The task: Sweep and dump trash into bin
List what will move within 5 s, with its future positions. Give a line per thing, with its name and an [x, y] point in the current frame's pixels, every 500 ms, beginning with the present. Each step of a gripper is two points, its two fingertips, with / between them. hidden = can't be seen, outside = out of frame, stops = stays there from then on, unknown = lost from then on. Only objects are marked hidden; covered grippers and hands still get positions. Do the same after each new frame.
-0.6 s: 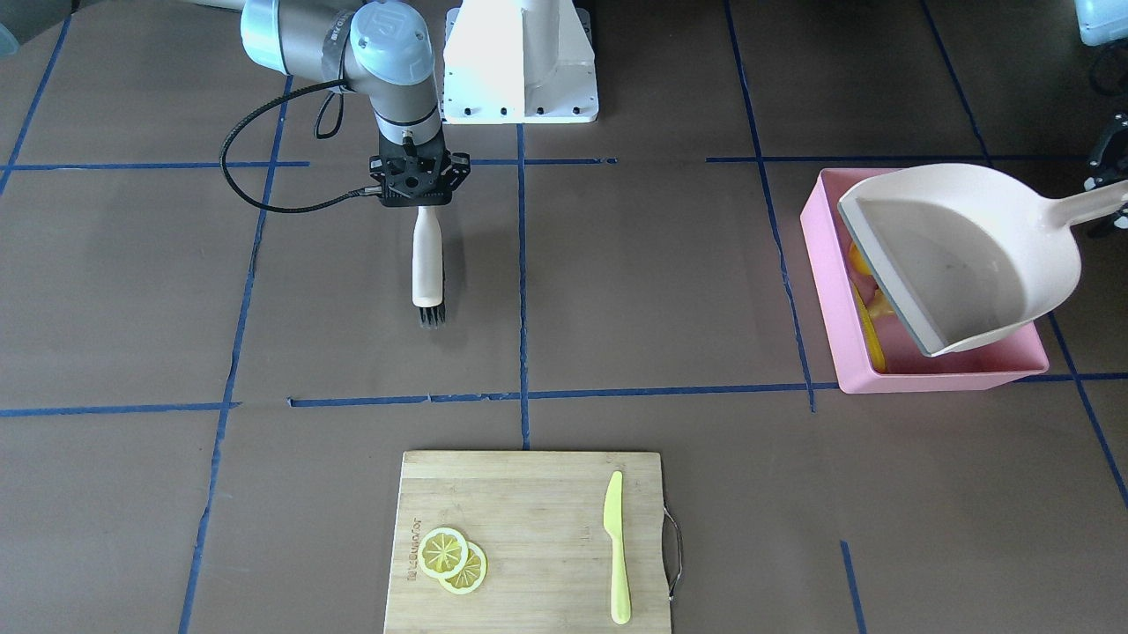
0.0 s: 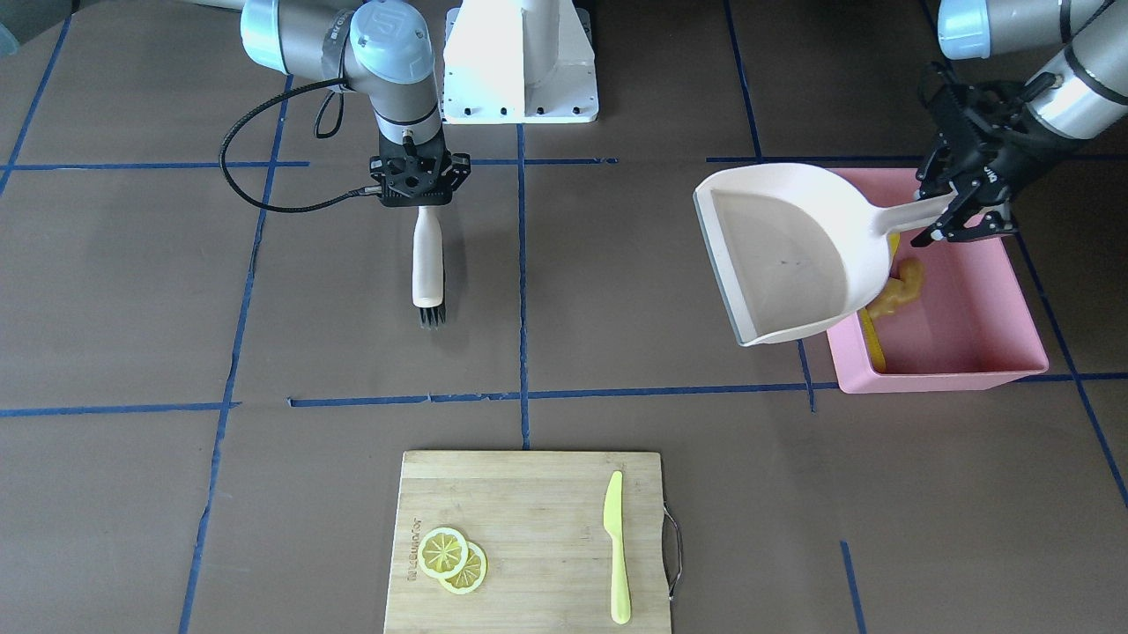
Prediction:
white dustpan: [802, 248] [725, 255] [648, 261] [608, 263] [601, 262] stops
white brush with black bristles: [426, 259] [428, 258] [429, 257] [431, 256] [432, 255] [433, 254] [430, 259] [426, 264] [384, 285] [315, 317] [189, 303]
robot's left gripper: [916, 245]/[905, 224] [798, 240]/[794, 220] [731, 258]/[727, 239] [696, 264]/[692, 246] [683, 261]/[680, 243] [680, 267]/[675, 234] [687, 259]/[676, 207] [788, 286]/[759, 234] [969, 306]/[907, 258] outside/[1076, 251] outside
robot's right gripper: [439, 201]/[423, 202] [441, 200]/[425, 201] [442, 200]/[426, 201] [443, 199]/[427, 200] [444, 198]/[428, 199] [445, 197]/[429, 198] [443, 197]/[427, 198] [440, 201]/[423, 202] [415, 218]/[398, 220] [325, 249]/[307, 252] [175, 244]/[155, 248]

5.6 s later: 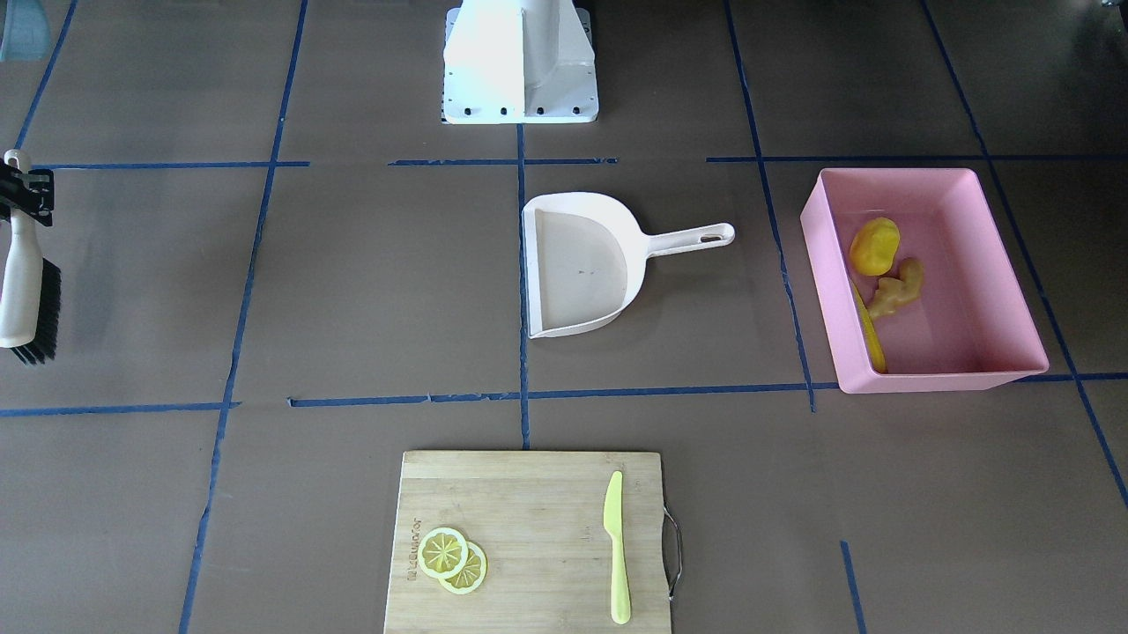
robot's right gripper: [51, 221]/[32, 224] [34, 232]/[15, 235] [36, 247]/[18, 249] [71, 241]/[30, 246] [74, 229]/[12, 238] [9, 226]/outside outside outside outside outside outside

